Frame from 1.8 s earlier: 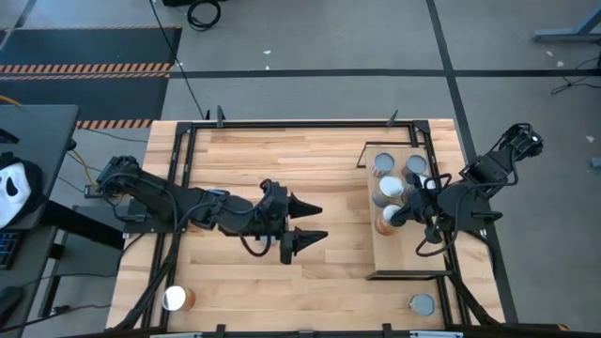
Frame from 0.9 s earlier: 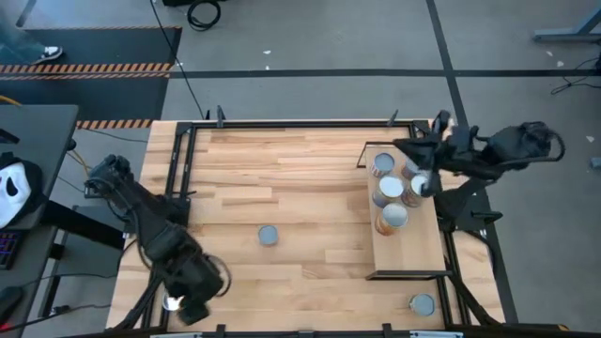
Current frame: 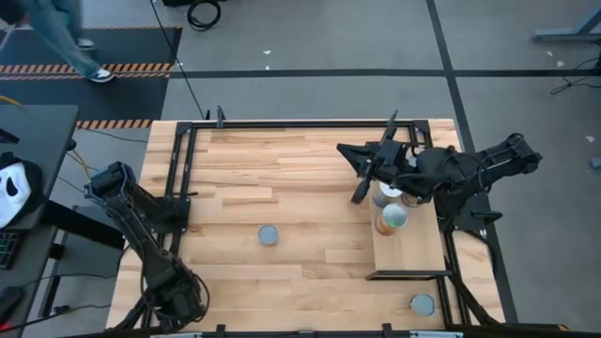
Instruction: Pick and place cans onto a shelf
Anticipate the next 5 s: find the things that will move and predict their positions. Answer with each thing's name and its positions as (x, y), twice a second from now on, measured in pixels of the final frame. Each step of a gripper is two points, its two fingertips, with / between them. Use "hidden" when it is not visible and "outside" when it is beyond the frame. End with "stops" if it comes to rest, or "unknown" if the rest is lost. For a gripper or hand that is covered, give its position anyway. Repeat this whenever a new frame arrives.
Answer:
orange and red labelled can: hidden (184, 290) (244, 287) (291, 284) (291, 284) (291, 284) (294, 280) (299, 273) (345, 221) (406, 221) (427, 223)
robot's left gripper: (153, 308)/(156, 316) (198, 288)/(199, 293) (273, 262)/(272, 268) (256, 232)/(256, 238) (243, 212)/(244, 217) (243, 213)/(245, 215) (245, 214)/(246, 215) (247, 220)/(247, 221) (257, 220)/(258, 221) (273, 206)/(274, 207) (276, 193)/(277, 193)
robot's right gripper: (337, 146)/(337, 146) (337, 145)/(338, 144) (301, 203)/(302, 202) (315, 267)/(315, 267) (299, 295)/(293, 285) (298, 298)/(281, 275) (297, 297)/(280, 276) (303, 286)/(291, 268) (342, 230)/(341, 206) (411, 227)/(406, 204) (439, 232)/(424, 210)

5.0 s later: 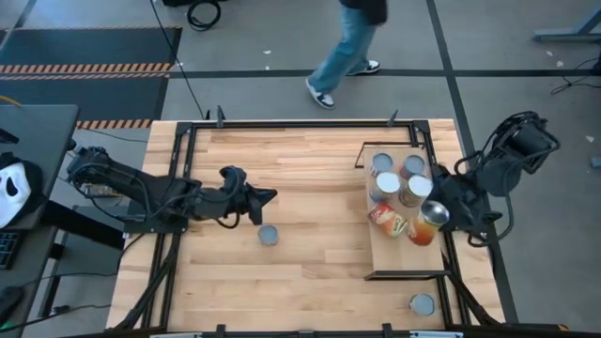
orange and red labelled can: (387, 220) (380, 227) (365, 243) (340, 276) (325, 298) (329, 293) (336, 299) (348, 309) (352, 311) (355, 311) (352, 306)
orange and red labelled can: (427, 223) (432, 216) (425, 221) (423, 220) (423, 220) (423, 221) (422, 221) (419, 221) stops
robot's left gripper: (276, 193)/(277, 193) (294, 208)/(295, 209) (345, 229)/(346, 231) (360, 231)/(360, 232) (349, 238)/(350, 239) (333, 226)/(333, 227) (321, 226)/(322, 227) (311, 234)/(311, 235) (297, 247)/(297, 249) (292, 252)/(292, 254) (282, 247)/(282, 248)
robot's right gripper: (439, 232)/(424, 210) (443, 226)/(428, 205) (435, 230)/(420, 210) (434, 230)/(418, 211) (432, 229)/(417, 209) (438, 232)/(419, 209) (436, 232)/(416, 204) (388, 269)/(367, 241) (361, 320)/(340, 293) outside/(360, 324) (363, 321)/(349, 303)

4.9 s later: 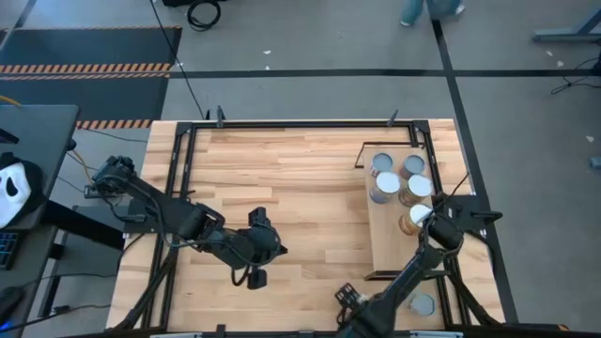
orange and red labelled can: (357, 311) (334, 285) (311, 258) (305, 249) (310, 250) (317, 251) (323, 250) (325, 247) (328, 239) (343, 222) (370, 217)
robot's left gripper: (286, 250)/(286, 251) (265, 214)/(265, 215) (244, 151)/(244, 153) (230, 135)/(231, 140) (228, 136)/(230, 144) (230, 149)/(231, 156) (229, 151)/(230, 159) (229, 151)/(230, 159) (230, 149)/(231, 157) (242, 139)/(243, 147) (266, 136)/(268, 142)
robot's right gripper: (369, 326)/(353, 306) (338, 289)/(318, 283) (316, 252)/(296, 250) (312, 245)/(289, 238) (296, 253)/(301, 226) (303, 241)/(327, 241) (309, 241)/(332, 238) (310, 246)/(326, 230) (304, 243)/(318, 228) (326, 222)/(332, 197) (370, 224)/(368, 199)

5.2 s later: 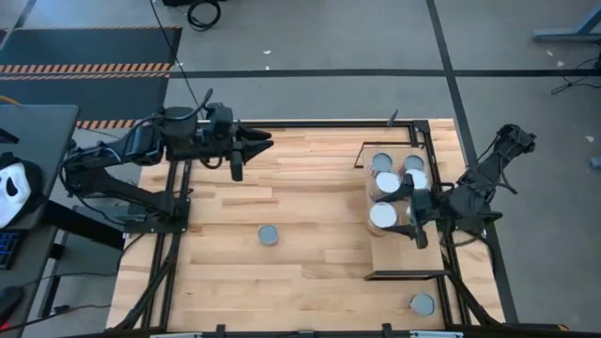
robot's left gripper: (271, 136)/(273, 143) (283, 139)/(286, 145) (283, 137)/(285, 143) (282, 133)/(285, 139) (282, 133)/(284, 140) (281, 133)/(284, 139) (291, 132)/(294, 139) (299, 137)/(301, 144) stops
robot's right gripper: (380, 227)/(376, 202) (390, 230)/(383, 204) (405, 227)/(395, 201) (412, 223)/(411, 219) (425, 220)/(424, 220) (430, 216)/(430, 215) (414, 180)/(414, 180) (413, 180)/(413, 180) (404, 174)/(404, 174) (402, 176)/(402, 176) (397, 171)/(398, 171)

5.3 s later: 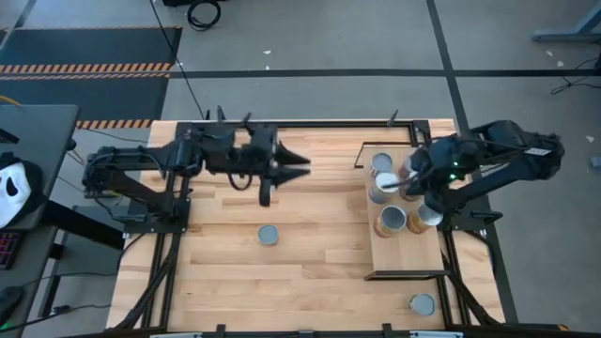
robot's left gripper: (310, 161)/(310, 169) (346, 189)/(347, 193) (358, 192)/(359, 194) (359, 194)/(360, 196) (360, 192)/(361, 195) (361, 191)/(362, 194) (362, 192)/(363, 194) (362, 193)/(363, 196) (362, 203)/(363, 206) stops
robot's right gripper: (405, 193)/(405, 193) (405, 178)/(405, 178) (388, 178)/(388, 178) (384, 182)/(384, 182) (388, 183)/(388, 183) (387, 181)/(387, 181) (385, 181)/(385, 181) (384, 181)/(384, 181) (384, 179)/(384, 179) (409, 177)/(409, 177) (415, 183)/(415, 183)

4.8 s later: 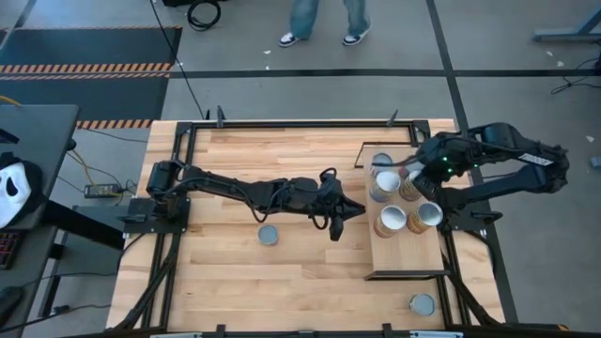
robot's left gripper: (364, 208)/(365, 210) (364, 208)/(365, 210) (364, 208)/(365, 210) (364, 208)/(365, 210) (364, 208)/(365, 210) (362, 207)/(362, 210) (359, 209)/(360, 211) (359, 209)/(360, 211) (359, 209)/(360, 211) (358, 204)/(359, 206) (342, 207)/(342, 210)
robot's right gripper: (415, 180)/(415, 180) (417, 184)/(417, 184) (414, 183)/(414, 183) (416, 185)/(416, 185) (423, 189)/(423, 189) (431, 213)/(431, 213) (424, 218)/(424, 218) (420, 220)/(420, 220) (422, 222)/(422, 222) (423, 219)/(423, 219) (404, 197)/(404, 197)

